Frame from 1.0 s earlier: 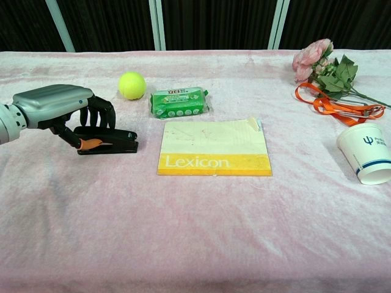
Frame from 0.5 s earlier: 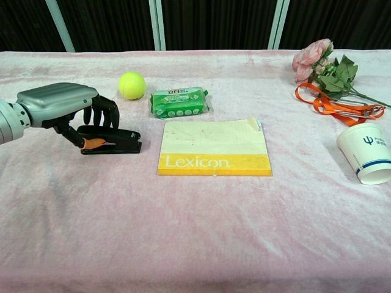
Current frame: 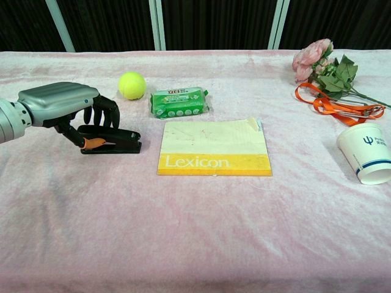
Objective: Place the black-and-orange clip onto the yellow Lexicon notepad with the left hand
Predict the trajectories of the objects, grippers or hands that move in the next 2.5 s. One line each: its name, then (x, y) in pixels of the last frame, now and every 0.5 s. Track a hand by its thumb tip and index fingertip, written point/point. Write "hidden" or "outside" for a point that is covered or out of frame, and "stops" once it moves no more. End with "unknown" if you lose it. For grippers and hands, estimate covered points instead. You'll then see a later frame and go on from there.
black-and-orange stapler-like clip: (110, 140) (111, 137) (139, 111) (185, 108) (209, 128) (208, 134)
left robot hand: (84, 145)/(116, 128) (85, 142)/(117, 125) (113, 114)/(145, 97) (164, 109)/(192, 94) (194, 128)/(218, 113) (194, 134)/(219, 117)

